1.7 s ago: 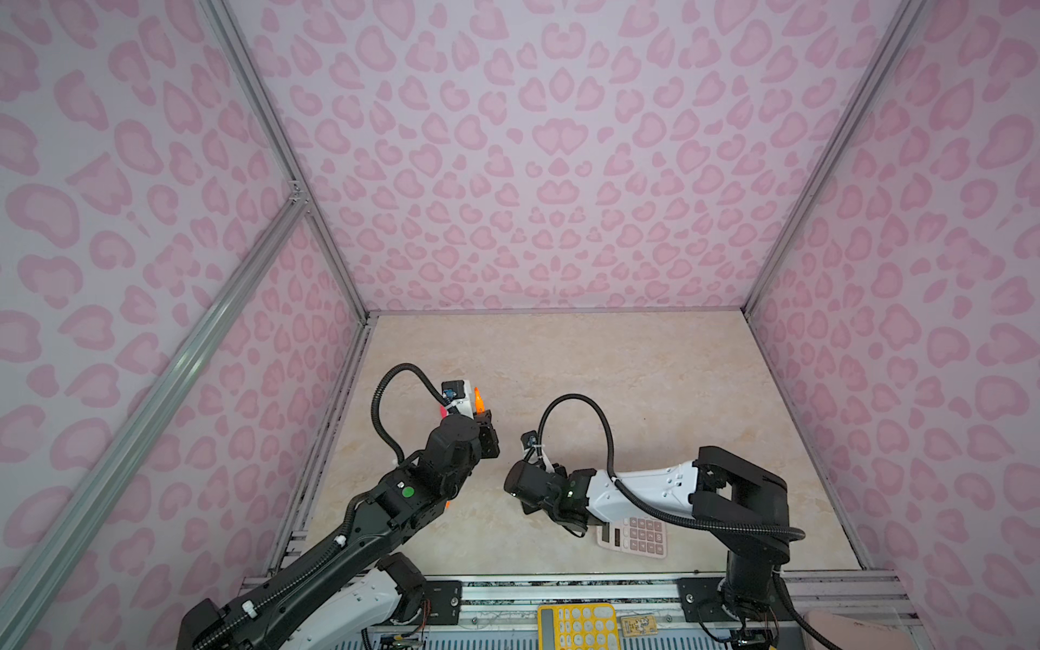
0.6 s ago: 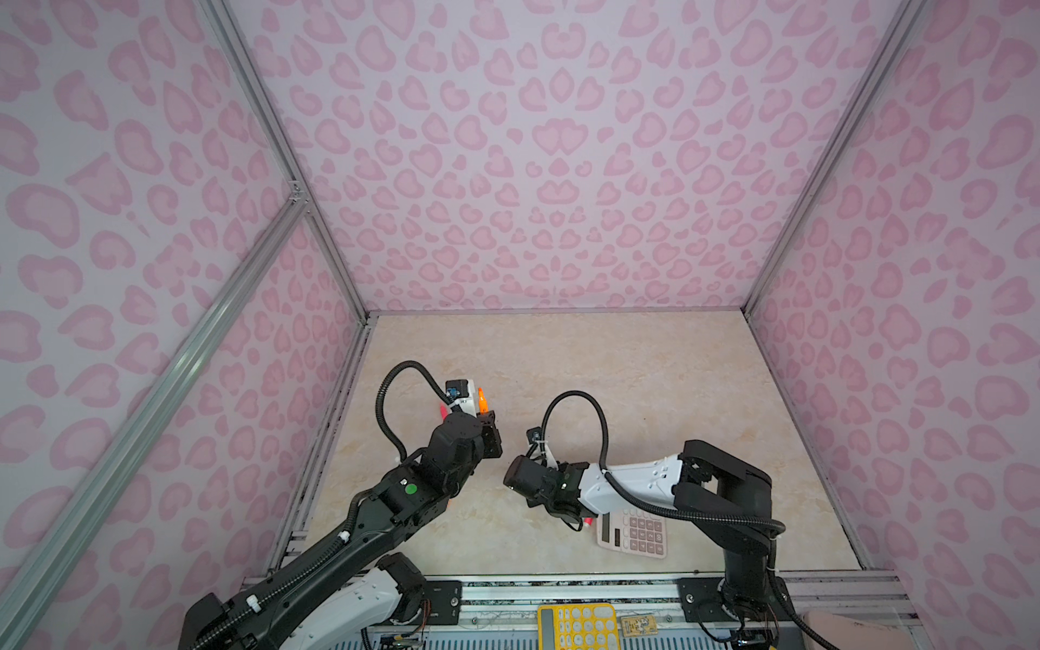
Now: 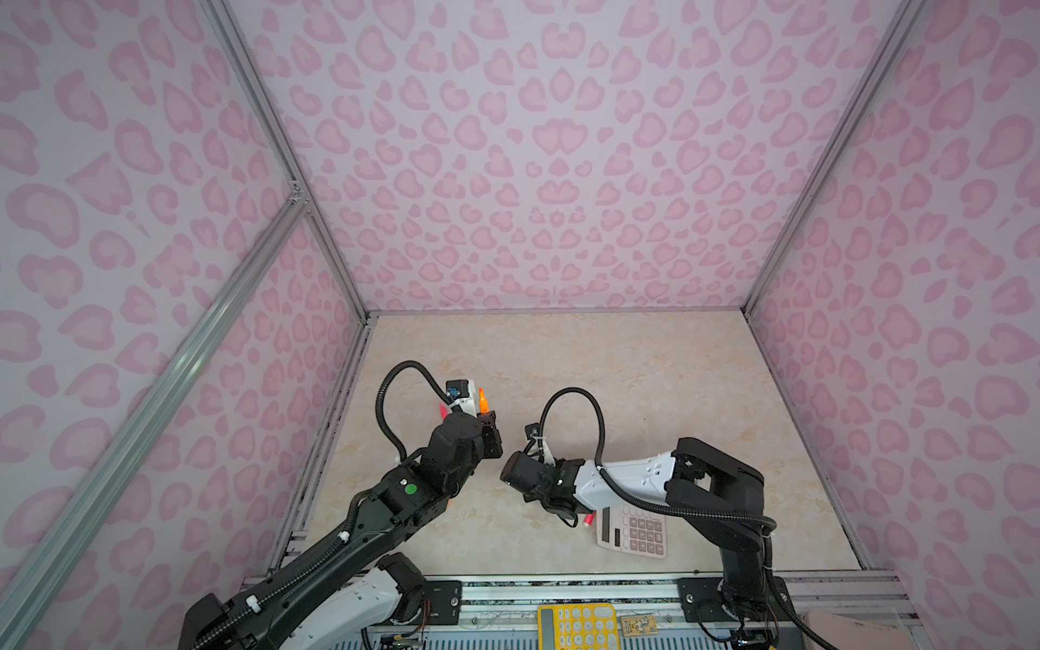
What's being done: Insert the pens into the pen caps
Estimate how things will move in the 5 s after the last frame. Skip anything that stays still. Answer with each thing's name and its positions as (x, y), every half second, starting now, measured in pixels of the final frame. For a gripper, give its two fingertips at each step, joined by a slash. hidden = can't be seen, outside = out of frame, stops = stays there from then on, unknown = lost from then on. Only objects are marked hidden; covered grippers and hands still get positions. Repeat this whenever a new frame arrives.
orange pen: (484, 419) (490, 419) (505, 423) (552, 439) (549, 435) (548, 434) stops
clear pen cap: hidden hidden hidden (572, 379) (554, 384) (551, 386) (549, 390) (545, 398) stops
robot's left gripper: (487, 414)/(493, 413) (488, 414)/(494, 414) (507, 417)/(513, 418) (561, 436)/(566, 439) (555, 429)/(559, 432) stops
robot's right gripper: (533, 470)/(543, 467) (540, 466)/(542, 465) (572, 405)/(573, 406) (572, 373)/(573, 373) (552, 380)/(553, 380) (551, 382)/(553, 382) (551, 386)/(552, 386) (543, 393)/(544, 393) (541, 400)/(543, 400) (532, 403)/(547, 400) (530, 385)/(545, 384)

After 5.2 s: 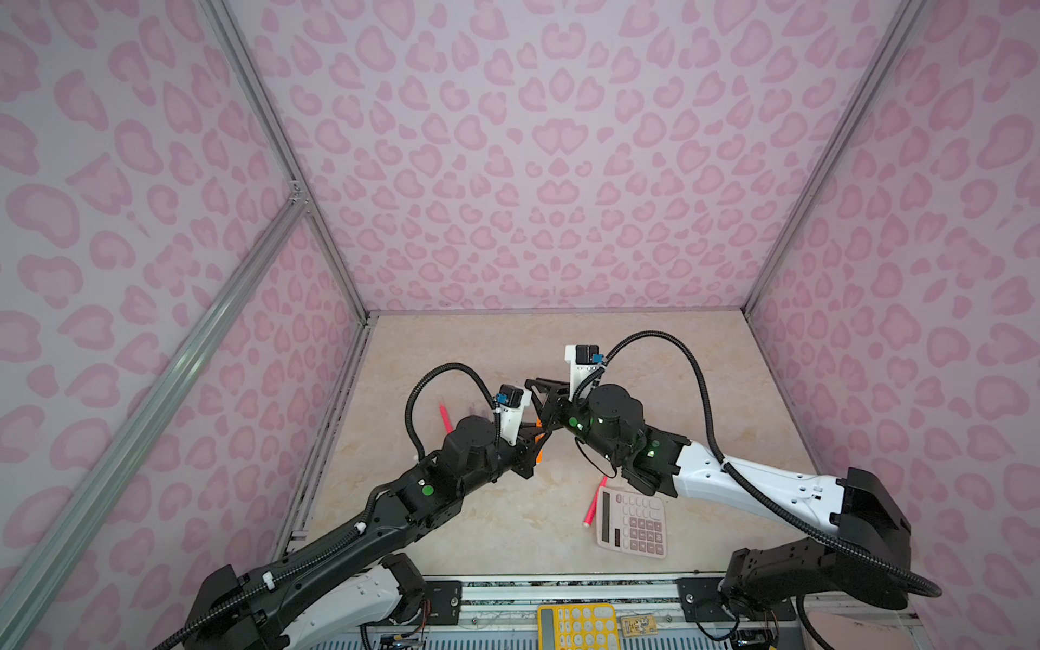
orange pen: (540, 435) (538, 440) (531, 450) (531, 461) (534, 468) (531, 466) (518, 431) (499, 426) (507, 435) stops
clear pen cap: (536, 400) (536, 403) hidden hidden (543, 440) (538, 438) (518, 405) hidden hidden hidden hidden
robot's left gripper: (547, 428)/(551, 430) (542, 431)/(547, 434) (531, 444)/(536, 447) (533, 450)/(538, 453) (541, 457)/(544, 460) (537, 452)/(541, 454) (521, 425)/(526, 426) (497, 415)/(502, 415) (508, 432)/(513, 431) (501, 437)/(516, 435) (534, 431)/(554, 435)
robot's right gripper: (526, 382)/(534, 381) (527, 390)/(531, 390) (518, 407)/(521, 407) (522, 413)/(525, 412) (534, 419)/(537, 419) (531, 414)/(534, 414) (519, 423)/(539, 419) (567, 400)/(590, 401) (560, 399)/(583, 401) (579, 390)/(602, 395) (616, 377)/(638, 385)

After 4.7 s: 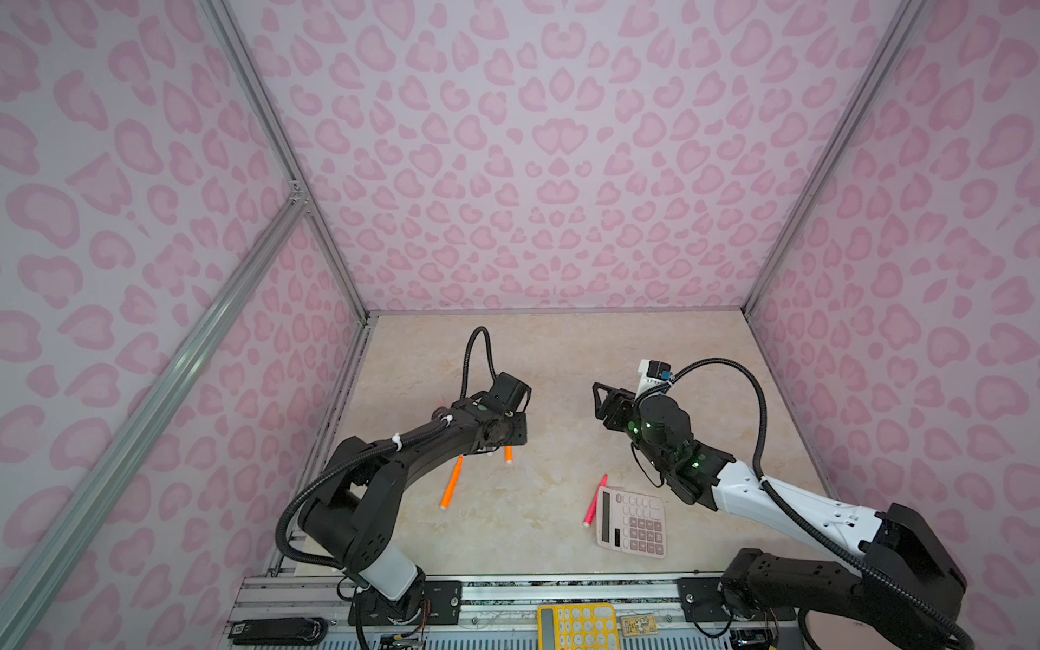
pink pen: (595, 500) (595, 500) (595, 500) (595, 500) (595, 500) (593, 495) (572, 478) (543, 463) hidden hidden hidden
pink calculator: (630, 522) (630, 522) (630, 522) (632, 522) (650, 533) stops
robot's left gripper: (504, 432)/(522, 431) (555, 441)/(574, 448) (569, 456)/(586, 465) (580, 486)/(598, 498) (592, 490)/(613, 504) (582, 488)/(598, 500) (570, 478)/(573, 479) (528, 446)/(533, 447) stops
robot's right gripper: (596, 384)/(618, 390) (627, 377)/(650, 386) (635, 379)/(658, 388) (667, 373)/(691, 386) (679, 379)/(704, 393) (676, 381)/(700, 394) (657, 383)/(681, 395) (606, 420)/(639, 422) (610, 469)/(644, 466) (600, 483)/(632, 478) (602, 488)/(631, 483)

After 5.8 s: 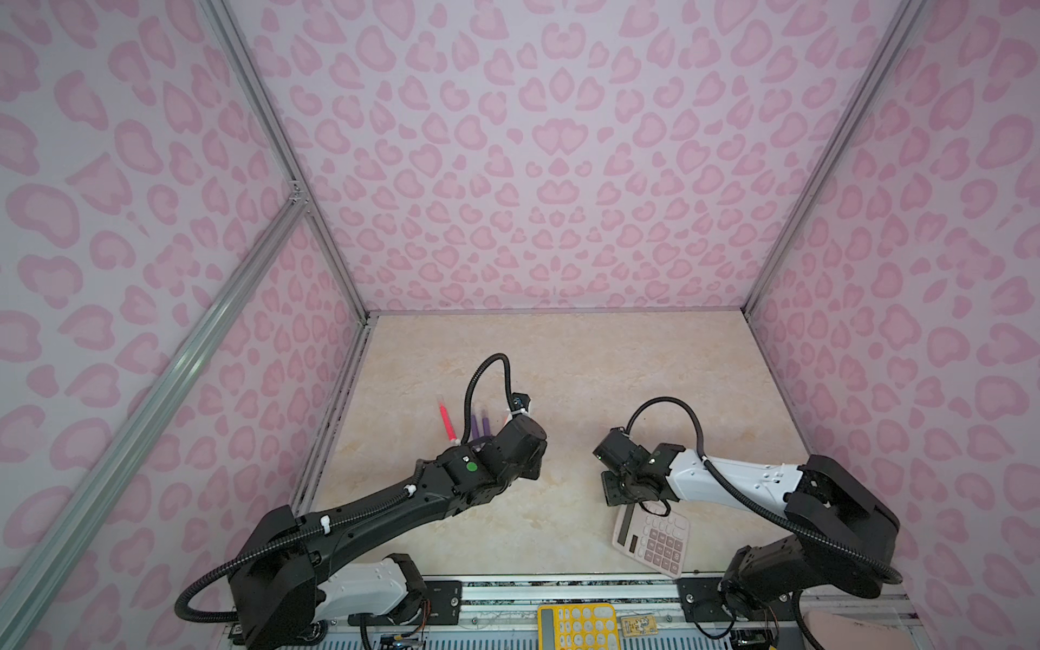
robot's left gripper: (526, 443)/(531, 444) (526, 443)/(531, 444) (528, 444)/(532, 445) (529, 443)/(533, 444) (529, 442)/(533, 443) (529, 443)/(534, 444) (531, 445)/(536, 446) (549, 453)/(553, 454) (553, 451)/(557, 452) (535, 441)/(540, 442) (533, 441)/(537, 442)
robot's right gripper: (607, 492)/(630, 488) (598, 478)/(612, 476) (579, 462)/(598, 458) (598, 474)/(620, 470) (601, 487)/(620, 485) (597, 488)/(610, 486) (601, 485)/(606, 484) (597, 467)/(600, 466) (590, 455)/(608, 453) (601, 489)/(618, 486) (603, 491)/(607, 490)

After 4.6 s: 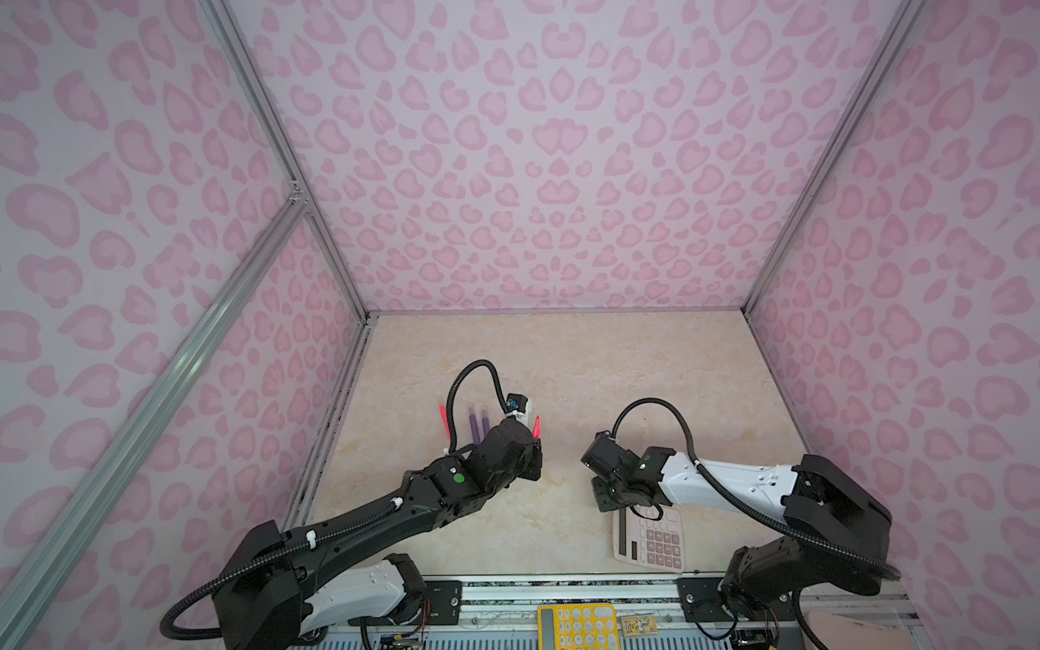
pink pen: (533, 444) (533, 444) (541, 450) (549, 454) (556, 458) (555, 460) (551, 460) (547, 452) (537, 441) stops
robot's left gripper: (534, 441)/(538, 441) (533, 441)/(538, 442) (546, 448)/(551, 449) (549, 447)/(552, 448) (560, 451)/(564, 452) (558, 452)/(562, 453) (554, 452)/(557, 454) (556, 456)/(559, 457) (544, 445)/(550, 446) (535, 446)/(540, 446) (535, 444)/(541, 445)
robot's right gripper: (601, 495)/(616, 491) (599, 483)/(603, 482) (585, 457)/(600, 455) (587, 434)/(607, 433) (551, 434)/(565, 433) (547, 433)/(554, 434) (545, 433)/(548, 434) (538, 432)/(541, 432) (548, 433)/(570, 433) (583, 446)/(603, 446) (585, 458)/(599, 456)

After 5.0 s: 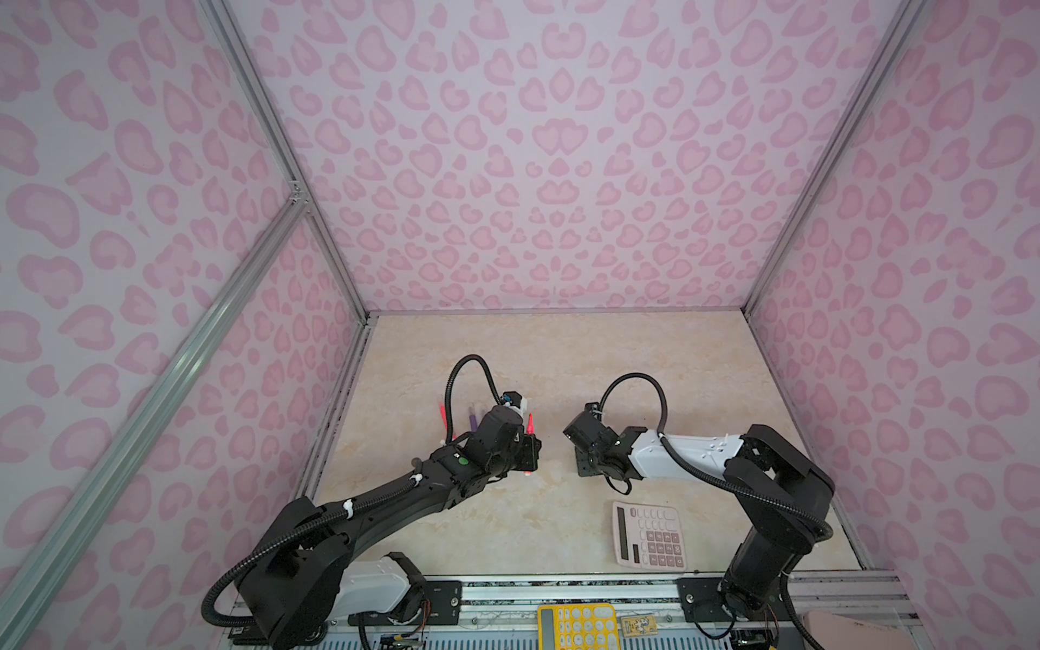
pink pen: (530, 439) (528, 437) (536, 443) (543, 448) (555, 455) (554, 452) (549, 447) (547, 448) stops
clear pen cap: hidden hidden hidden (591, 387) (573, 388) (563, 394) (557, 400) (551, 407) (546, 413) (542, 417) (540, 419)
robot's left gripper: (535, 444)/(541, 445) (535, 442)/(540, 442) (536, 444)/(541, 444) (548, 446)/(552, 448) (570, 456)/(573, 460) (567, 451)/(571, 455) (562, 447)/(566, 450) (560, 447)/(564, 450) (555, 445)/(560, 447) stops
robot's right gripper: (585, 458)/(599, 456) (584, 456)/(592, 455) (588, 456)/(591, 456) (587, 389)/(590, 390) (572, 384)/(575, 384) (558, 391)/(560, 391) (558, 395)/(560, 395) (549, 402)/(551, 402) (544, 410)/(547, 409) (539, 415)/(541, 415) (535, 417)/(543, 415)

